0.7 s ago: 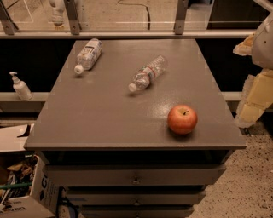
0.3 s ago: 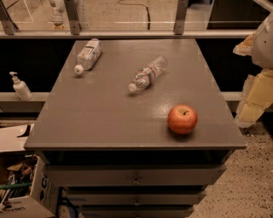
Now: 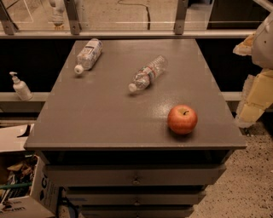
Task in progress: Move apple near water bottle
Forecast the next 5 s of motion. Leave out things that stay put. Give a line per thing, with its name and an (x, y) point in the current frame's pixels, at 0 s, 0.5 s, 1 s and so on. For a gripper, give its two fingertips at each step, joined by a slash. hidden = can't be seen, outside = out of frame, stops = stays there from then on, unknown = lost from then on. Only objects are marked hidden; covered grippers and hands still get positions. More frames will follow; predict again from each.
red apple: (182, 120) (182, 120) (182, 120) (182, 120) (182, 120) (181, 120) (176, 122) (173, 118) (177, 101) (180, 91) (179, 88)
robot gripper: (234, 52)/(239, 125) (231, 58)/(236, 130) (222, 68)/(227, 137) (210, 80)/(216, 145) (197, 92)/(205, 152) (179, 99)/(185, 156) (169, 105)/(171, 148) (166, 103)/(167, 136) (171, 87)/(171, 119) (174, 76)/(173, 108) (174, 73)/(173, 105)

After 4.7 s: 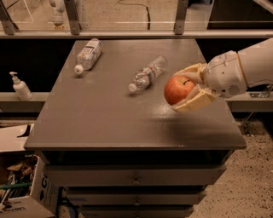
red apple: (180, 91) (179, 87) (178, 83) (176, 81) (169, 80) (165, 78) (162, 79) (159, 80) (160, 81) (160, 83) (160, 83)
robot gripper: (174, 76)/(173, 108) (174, 72)/(173, 104) (174, 69)/(172, 99) (172, 67)/(169, 96) (167, 67)/(161, 95) (163, 66)/(156, 92) (161, 67)/(153, 91) (159, 68)/(150, 92) (160, 66)/(150, 95) (165, 61)/(150, 102) (173, 57)/(154, 105)

